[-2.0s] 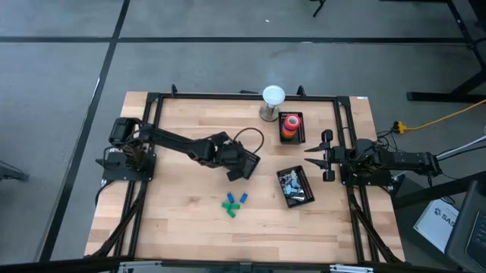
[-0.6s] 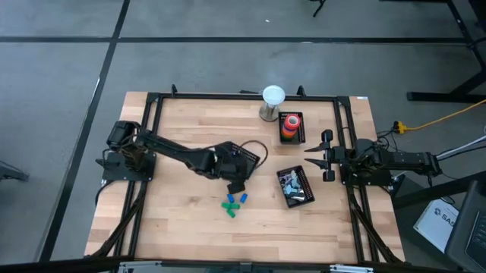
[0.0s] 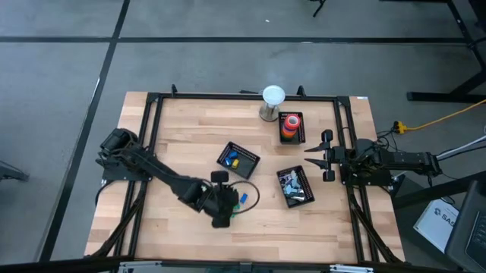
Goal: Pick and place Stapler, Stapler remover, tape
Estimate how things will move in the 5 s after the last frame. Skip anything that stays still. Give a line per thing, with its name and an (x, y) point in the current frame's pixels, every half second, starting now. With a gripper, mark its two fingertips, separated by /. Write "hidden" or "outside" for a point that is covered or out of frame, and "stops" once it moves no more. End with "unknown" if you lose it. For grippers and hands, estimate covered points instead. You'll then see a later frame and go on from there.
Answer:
robot's left gripper: (235, 193)/(235, 200) (231, 202)/(232, 209) (231, 200)/(232, 207) (230, 201)/(230, 207) (231, 195)/(231, 201) (230, 191)/(227, 196) (233, 194)/(229, 198) (234, 197)/(229, 201) (233, 199)/(231, 201) (236, 195)/(234, 198) (240, 179)/(239, 182)

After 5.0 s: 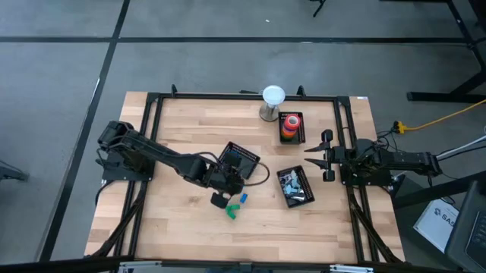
robot's left gripper: (240, 179)/(239, 182) (242, 153)/(242, 157) (241, 140)/(242, 143) (238, 137)/(239, 141) (238, 143)/(239, 146) (233, 150)/(234, 154) (236, 149)/(238, 156) (238, 172)/(239, 179) (231, 195)/(230, 202) (232, 195)/(231, 201) (229, 203)/(227, 210)

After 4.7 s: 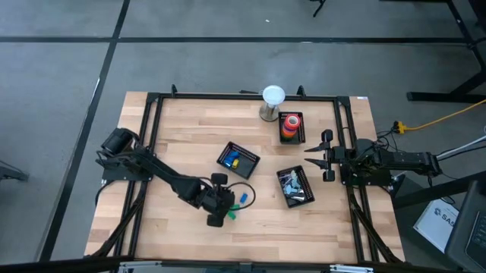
small green block: (231, 215) (231, 215) (231, 215) (232, 215) (236, 216) (265, 232) (310, 258) (328, 268) stops
robot's left gripper: (231, 197)/(230, 204) (228, 205)/(226, 212) (228, 203)/(225, 214) (227, 205)/(226, 215) (231, 208)/(230, 215) (233, 207)/(232, 211) (237, 188)/(237, 191) (239, 174)/(240, 178) (240, 157)/(241, 161) (240, 146)/(241, 150) (239, 144)/(242, 149)

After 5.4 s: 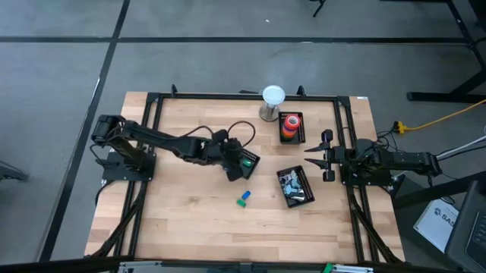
robot's left gripper: (241, 150)/(244, 157) (240, 177)/(241, 183) (237, 185)/(238, 190) (237, 185)/(238, 191) (236, 188)/(237, 193) stops
robot's right gripper: (304, 159)/(304, 151) (304, 159)/(304, 151) (314, 168)/(311, 160) (306, 172)/(302, 166) (297, 214)/(293, 207) (311, 257)/(309, 251) (332, 271)/(330, 264) outside/(329, 267) outside outside (315, 265)/(315, 265)

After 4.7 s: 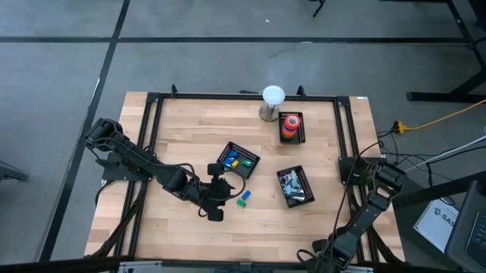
robot's left gripper: (235, 189)/(235, 195) (235, 189)/(235, 195) (233, 189)/(233, 194) (233, 188)/(233, 193) (234, 186)/(234, 192) (234, 185)/(234, 191) (234, 185)/(234, 191) (233, 188)/(234, 193) (232, 195)/(231, 200) (221, 201)/(221, 206) (223, 212)/(222, 222)
robot's right gripper: (325, 271)/(325, 271) (303, 252)/(303, 252) (298, 231)/(298, 231) (292, 202)/(292, 202) (298, 176)/(298, 176) (301, 166)/(301, 166) (305, 160)/(305, 160) stops

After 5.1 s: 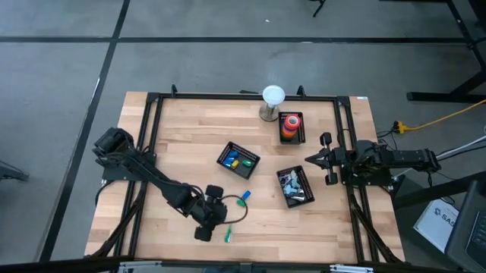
small green block: (228, 236) (228, 236) hidden hidden hidden (228, 235) (228, 235) (228, 236) (228, 236) (232, 228) (238, 215)
robot's left gripper: (224, 212)/(221, 223) (227, 217)/(231, 225) (228, 217)/(231, 225) (231, 225)/(235, 233) (229, 220)/(230, 223) (232, 215)/(232, 215) (226, 226)/(223, 229) (229, 224)/(222, 229) (230, 223)/(225, 227) (226, 225)/(226, 225) (230, 212)/(230, 213)

